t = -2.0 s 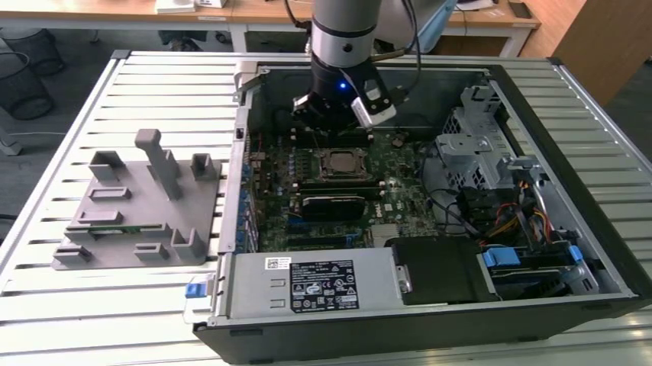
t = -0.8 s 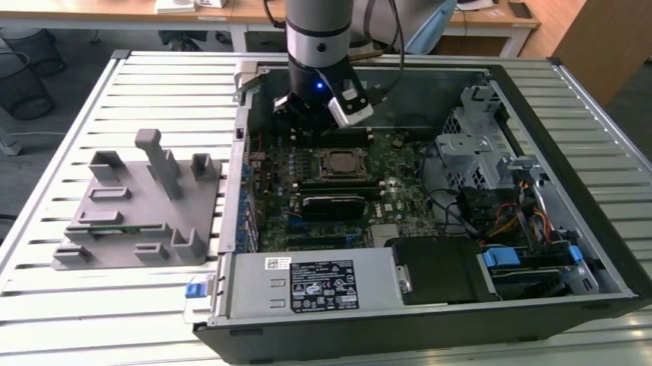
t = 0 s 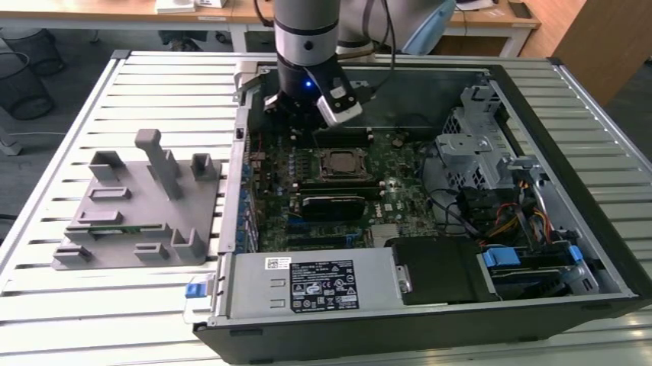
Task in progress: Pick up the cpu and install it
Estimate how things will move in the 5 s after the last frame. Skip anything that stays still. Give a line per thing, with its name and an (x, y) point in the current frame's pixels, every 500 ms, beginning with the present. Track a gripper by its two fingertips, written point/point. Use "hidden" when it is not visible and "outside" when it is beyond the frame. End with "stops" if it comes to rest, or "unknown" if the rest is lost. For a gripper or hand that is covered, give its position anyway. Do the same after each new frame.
metal CPU socket lever: (315, 139) (315, 139) (315, 139) (315, 139) (315, 139) (316, 138) (319, 137) (324, 136) (333, 140) stops
gripper: (307, 145)/(306, 145) (305, 141)/(305, 141) (304, 137)/(303, 137) (303, 134)/(303, 134) (303, 132)/(303, 132) (306, 131)/(306, 131) (312, 131)/(312, 131) (319, 131)/(319, 131) (322, 132)/(322, 132) stops

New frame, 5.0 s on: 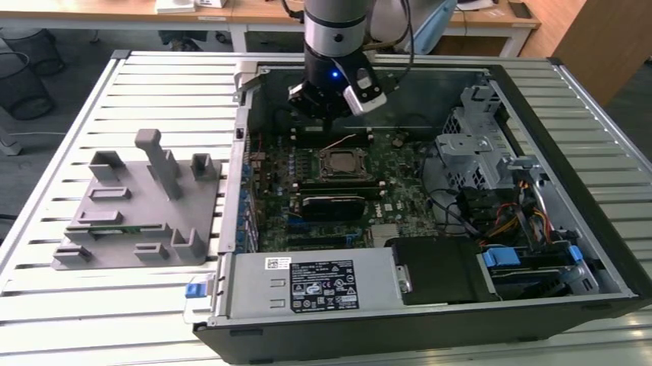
gripper: (327, 133)/(326, 133) (333, 136)/(332, 136) (334, 137)/(334, 137) (337, 138)/(337, 138) (338, 139)/(338, 139) (340, 139)/(339, 139) (340, 139)/(340, 139) stops

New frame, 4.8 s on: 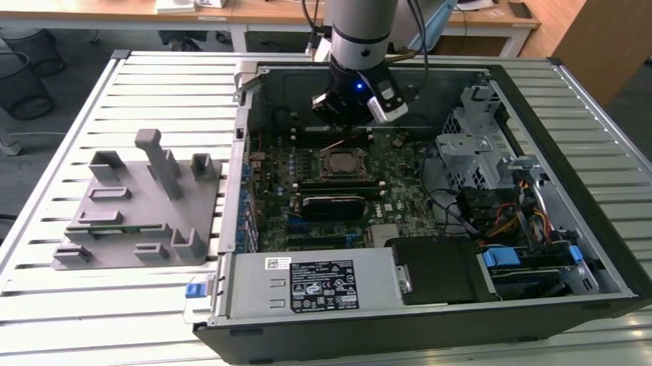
gripper: (344, 140)/(344, 140) (345, 142)/(345, 142) (347, 144)/(347, 144) (348, 146)/(347, 147) (347, 149)/(347, 149) (347, 149)/(347, 149) (348, 149)/(347, 149) (348, 148)/(347, 148) (348, 150)/(347, 150) stops

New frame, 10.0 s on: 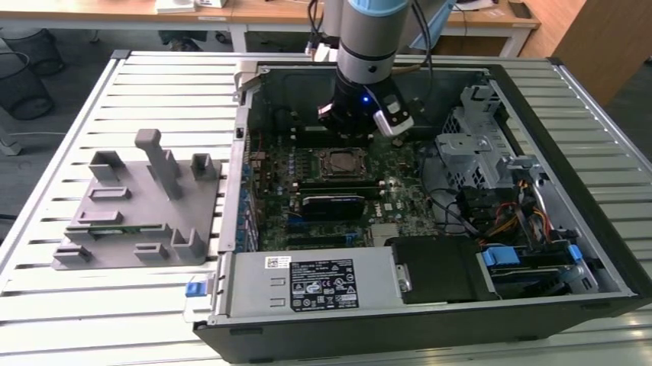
gripper: (349, 147)/(348, 147) (349, 145)/(349, 145) (350, 140)/(349, 140) (350, 142)/(350, 142) (350, 145)/(350, 145) (351, 149)/(350, 149) (350, 148)/(350, 148) (351, 148)/(350, 148) (352, 154)/(351, 154) (352, 159)/(352, 159) (352, 161)/(352, 161)

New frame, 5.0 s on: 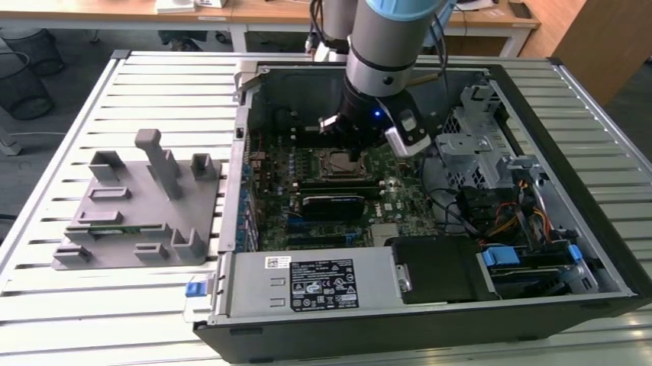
gripper: (352, 161)/(352, 161) (352, 163)/(352, 163) (349, 164)/(348, 164) (346, 168)/(345, 168) (343, 171)/(343, 171) (339, 172)/(338, 172) (337, 175)/(337, 175) stops

